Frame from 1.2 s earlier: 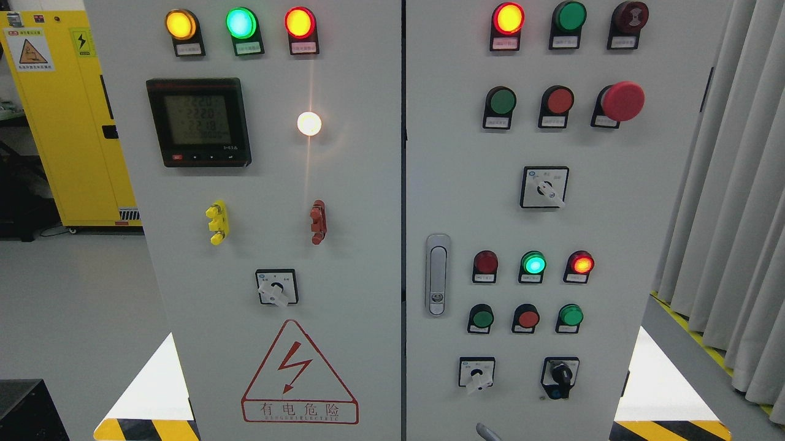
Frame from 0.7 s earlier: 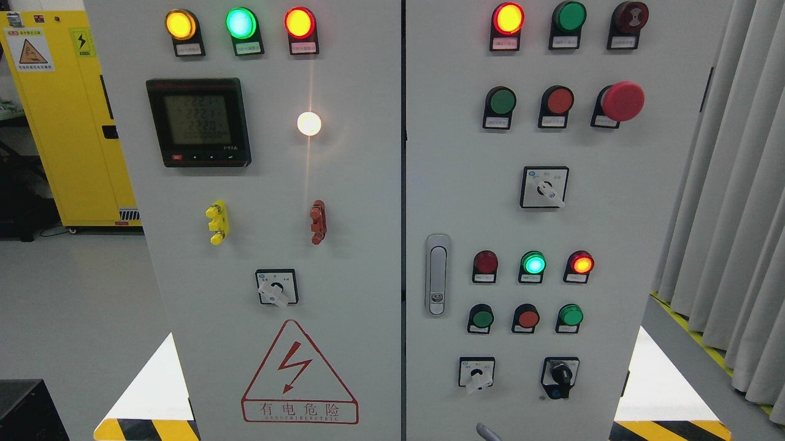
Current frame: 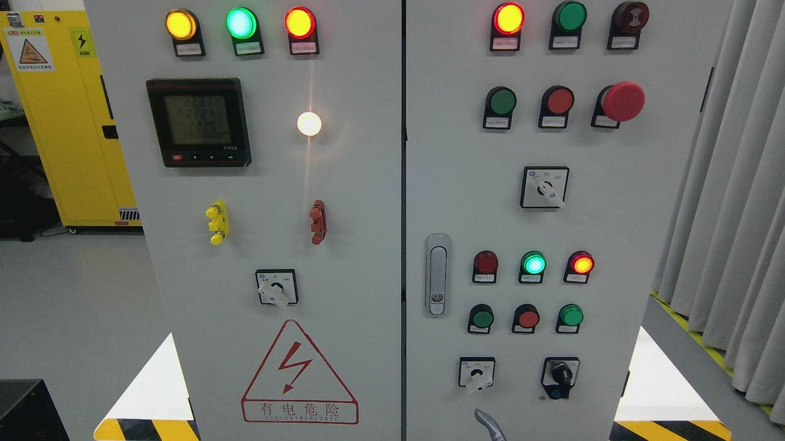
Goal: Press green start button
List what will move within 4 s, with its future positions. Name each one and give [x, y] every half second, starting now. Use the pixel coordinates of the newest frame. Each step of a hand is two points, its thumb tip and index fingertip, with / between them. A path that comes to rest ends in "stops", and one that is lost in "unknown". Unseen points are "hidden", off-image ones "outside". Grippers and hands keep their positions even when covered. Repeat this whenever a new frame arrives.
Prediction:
five-fingered robot hand: [481, 440]/[476, 412] [480, 440]/[474, 385] [484, 413]/[478, 353] [490, 384]/[484, 325] [492, 379]/[488, 322] [491, 379]/[486, 321] [491, 381]/[490, 323] [486, 387]/[497, 326] [477, 435]/[498, 372]

